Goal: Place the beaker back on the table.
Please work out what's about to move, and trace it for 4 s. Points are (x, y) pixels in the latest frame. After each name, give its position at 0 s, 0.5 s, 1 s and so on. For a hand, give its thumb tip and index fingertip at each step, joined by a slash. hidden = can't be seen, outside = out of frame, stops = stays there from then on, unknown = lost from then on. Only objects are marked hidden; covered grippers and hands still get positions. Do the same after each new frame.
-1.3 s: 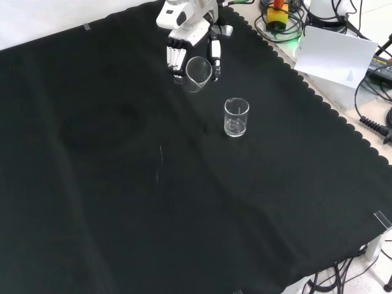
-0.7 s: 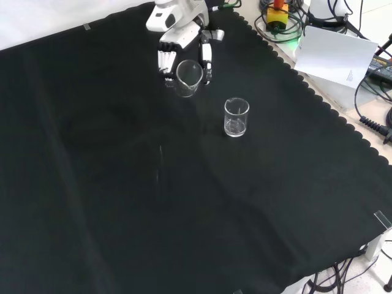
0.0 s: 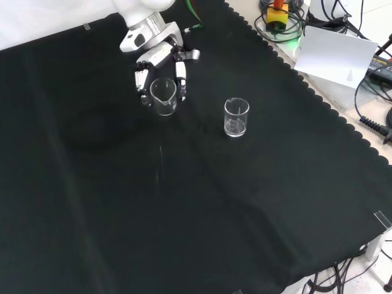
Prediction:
clear glass beaker: (164, 97) (155, 104) (153, 110) (153, 114) (152, 117) (152, 119) (153, 120) (155, 120) (154, 117)
five-fingered robot hand: (182, 99)/(146, 102) (174, 106)/(139, 110) (171, 111)/(137, 116) (170, 116)/(137, 122) (169, 118)/(136, 124) (169, 120)/(136, 125) (170, 122)/(137, 127) (173, 121)/(138, 127) (171, 116)/(137, 121)

